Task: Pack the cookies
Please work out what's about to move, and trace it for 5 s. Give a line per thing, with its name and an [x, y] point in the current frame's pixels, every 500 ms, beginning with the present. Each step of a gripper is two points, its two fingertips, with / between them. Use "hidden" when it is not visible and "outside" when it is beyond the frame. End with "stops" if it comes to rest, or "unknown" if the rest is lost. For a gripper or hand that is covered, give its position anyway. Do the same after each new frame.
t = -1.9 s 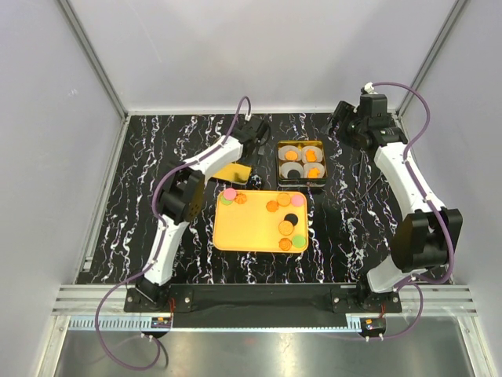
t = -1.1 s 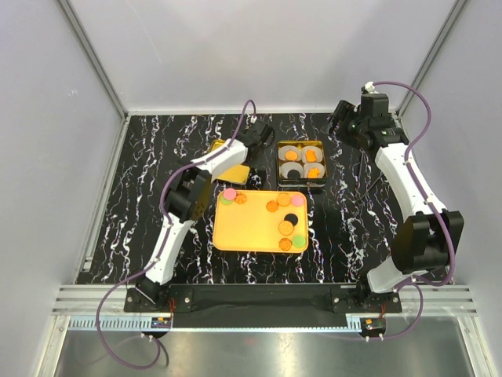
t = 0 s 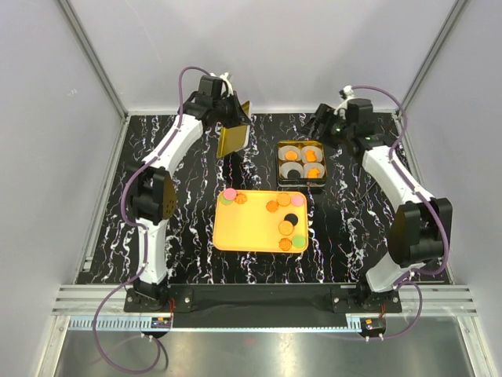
decorated tin lid with gold inside: [235, 130] [248, 138] [247, 139] [247, 137] [253, 146] [278, 121] [285, 106] [284, 111] [282, 114] [279, 112] [301, 109]
robot's left gripper: [249, 122]/[249, 122] [264, 130]/[264, 130] [264, 130]/[264, 130] [265, 127]/[265, 127] [259, 126]/[272, 121] [229, 109]/[249, 105] [259, 128]/[281, 144] [273, 123]/[294, 143] [276, 122]/[288, 133] [284, 128]/[285, 129] [291, 120]/[293, 121]
robot's right gripper: [298, 132]/[313, 138] [259, 141]/[273, 144] [253, 141]/[264, 143] [255, 140]/[259, 141] [261, 147]/[264, 148] [285, 127]/[288, 129] [295, 111]/[298, 113] [296, 115]/[298, 117] [295, 118]/[298, 120] [290, 114]/[301, 120] [322, 82]/[344, 93]

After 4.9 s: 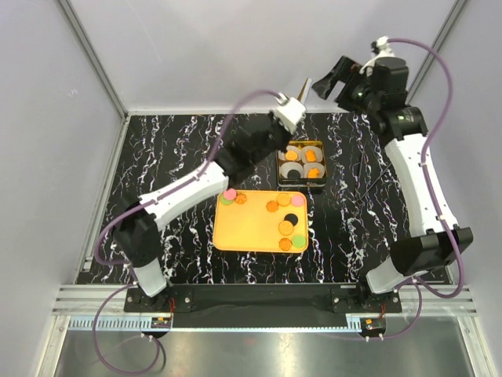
decorated tin lid with gold inside: [300, 106] [307, 126] [310, 138] [308, 147] [306, 148] [303, 148] [301, 151] [300, 154] stops
robot's left gripper: [293, 124]/[294, 126] [297, 109]/[298, 109] [300, 134]/[300, 133] [297, 141]/[297, 140] [294, 142]/[295, 140] [292, 141]/[292, 140] [290, 145]/[290, 143] [286, 148]/[287, 145] [277, 150]/[278, 144] [272, 151]/[273, 145] [270, 153]/[271, 147]
robot's right gripper: [315, 86]/[338, 97] [324, 119]/[344, 130] [321, 132]/[340, 143] [314, 139]/[331, 150] [314, 140]/[329, 152] [312, 143]/[325, 155] [311, 144]/[323, 155] [309, 149]/[318, 158] [309, 149]/[317, 157] [309, 150]/[317, 158] [311, 154]/[317, 160]

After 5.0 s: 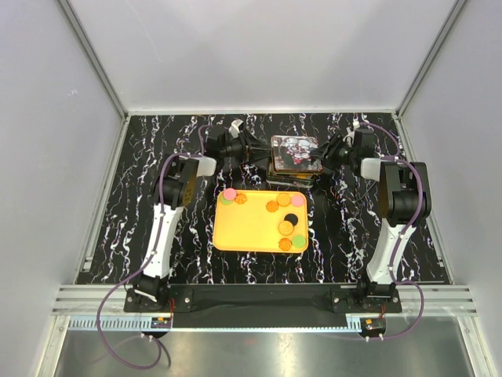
decorated tin lid with gold inside: [296, 154] [296, 155] [293, 155] [292, 157] [290, 161] stops
robot's left gripper: [269, 153]/[270, 147] [263, 153]/[266, 146] [259, 169]/[261, 167] [262, 170]/[263, 169] [263, 168]/[263, 167] [263, 168]/[264, 166] [260, 167]/[262, 166] [248, 173]/[254, 166] [253, 150]/[263, 140] [262, 159]/[273, 151] [265, 164]/[274, 158]
robot's right gripper: [311, 154]/[317, 160] [311, 155]/[317, 161] [307, 156]/[313, 162] [306, 158]/[314, 163] [305, 163]/[313, 168] [303, 165]/[313, 170] [303, 165]/[314, 171] [305, 165]/[317, 171] [305, 162]/[317, 169] [306, 161]/[315, 167] [308, 161]/[314, 164]

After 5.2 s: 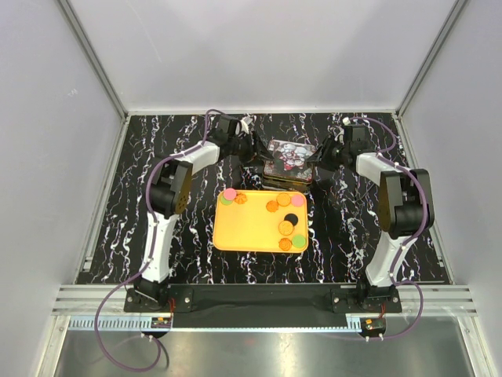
robot's left gripper: [265, 164]/[273, 159] [265, 163]/[271, 159] [261, 167]/[272, 161] [265, 162]/[274, 158] [264, 163]/[271, 160] [264, 165]/[271, 162] [264, 165]/[271, 162] [264, 168]/[271, 165] [264, 171]/[272, 169] stops

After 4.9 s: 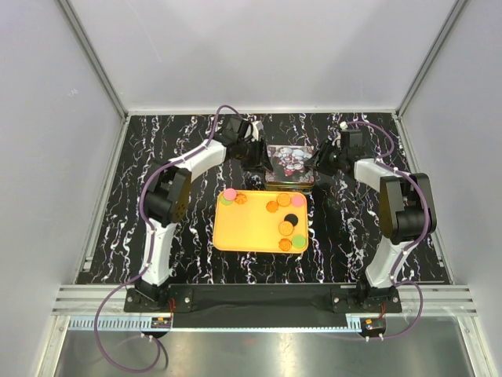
robot's left gripper: [264, 172]/[272, 170] [263, 173]/[271, 172] [262, 174]/[272, 172] [262, 173]/[272, 172] [262, 173]/[273, 171] [265, 175]/[278, 173] [260, 175]/[275, 173] [256, 174]/[273, 173] [249, 171]/[266, 169] [230, 157]/[249, 155] [206, 174]/[227, 175]
robot's right gripper: [306, 164]/[313, 168] [305, 166]/[313, 171] [305, 168]/[313, 172] [307, 174]/[314, 180] [309, 176]/[314, 181] [308, 176]/[314, 180] [302, 175]/[307, 179] [297, 176]/[304, 179] [303, 168]/[315, 175] [307, 149]/[326, 157] [320, 155]/[341, 163]

